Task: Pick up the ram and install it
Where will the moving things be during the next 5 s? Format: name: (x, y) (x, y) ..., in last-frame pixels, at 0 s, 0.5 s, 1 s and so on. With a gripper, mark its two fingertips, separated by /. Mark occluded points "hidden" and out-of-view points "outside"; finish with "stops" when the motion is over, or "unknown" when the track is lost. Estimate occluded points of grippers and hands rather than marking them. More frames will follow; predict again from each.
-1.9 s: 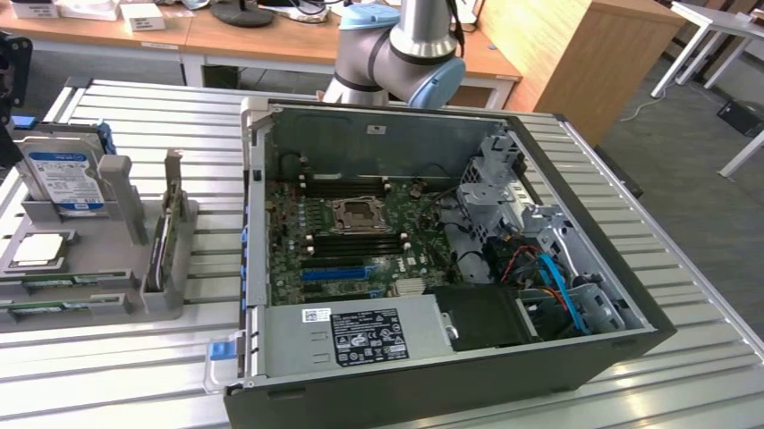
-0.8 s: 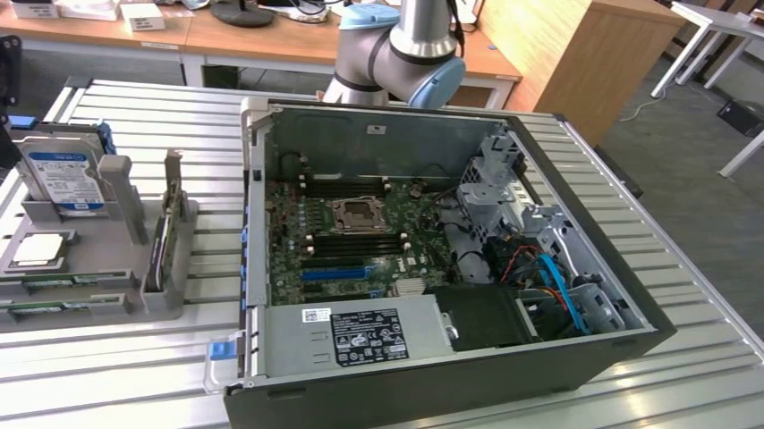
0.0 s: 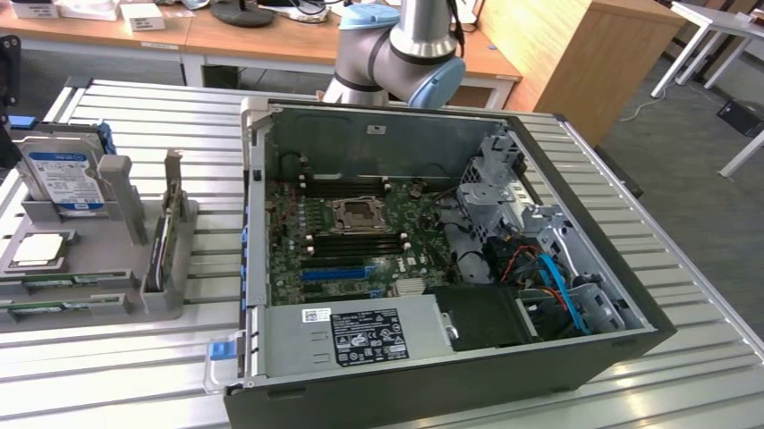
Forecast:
black two-finger gripper: (7, 168)/(19, 148) (7, 168)/(19, 148) (7, 168)/(19, 148) (7, 168)/(19, 148) (7, 169)/(19, 149) (7, 171)/(19, 151) (8, 176)/(20, 156) (8, 181)/(21, 160) (8, 185)/(21, 165) (9, 190)/(22, 170) (11, 194)/(24, 174)

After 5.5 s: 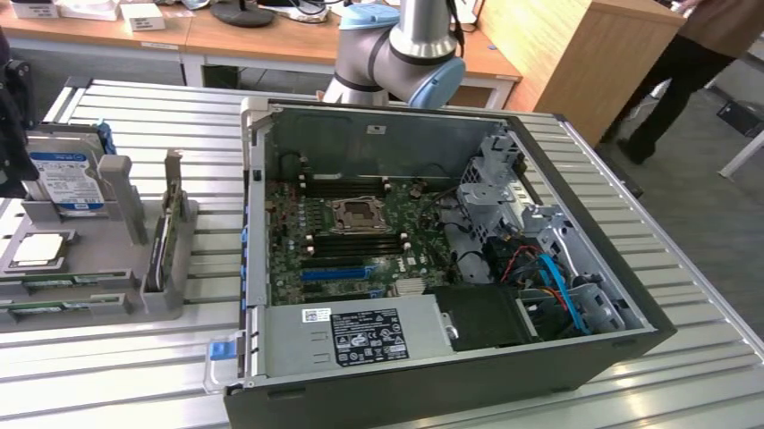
black two-finger gripper: (13, 198)/(26, 178) (15, 200)/(28, 180) (16, 203)/(29, 183) (18, 205)/(31, 185) (19, 208)/(33, 188) (21, 212)/(34, 192) (23, 215)/(36, 195) (24, 218)/(38, 198) (26, 222)/(39, 201) (30, 226)/(42, 205) (32, 230)/(44, 210)

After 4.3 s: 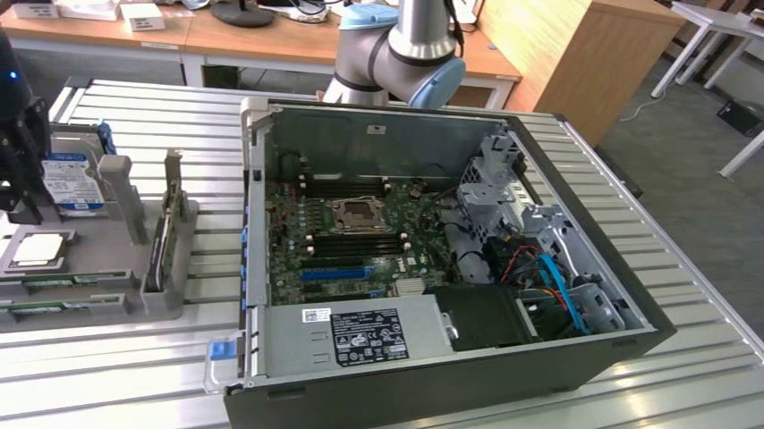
black two-finger gripper: (29, 224)/(41, 204) (31, 228)/(43, 208) (33, 232)/(45, 212) (35, 236)/(47, 216) (37, 240)/(49, 219) (38, 241)/(50, 221) (39, 243)/(51, 222) (40, 244)/(52, 224) (41, 246)/(53, 226) stops

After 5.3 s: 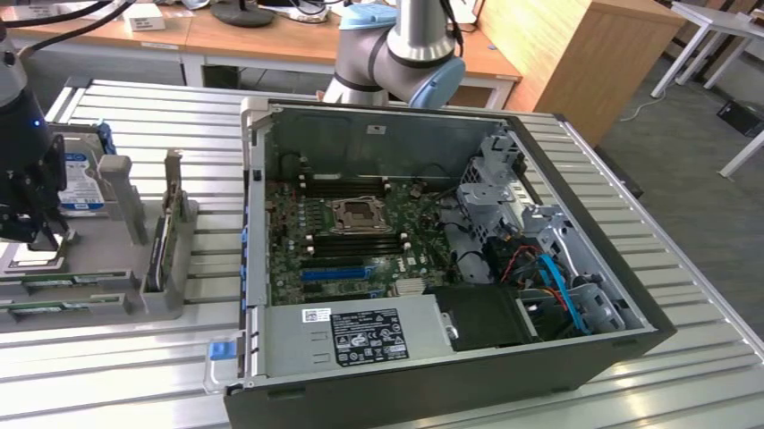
black two-finger gripper: (44, 251)/(56, 231) (45, 254)/(57, 233) (45, 255)/(57, 235) (46, 256)/(58, 236) (47, 258)/(59, 238) (47, 259)/(59, 239) (48, 260)/(60, 240) stops

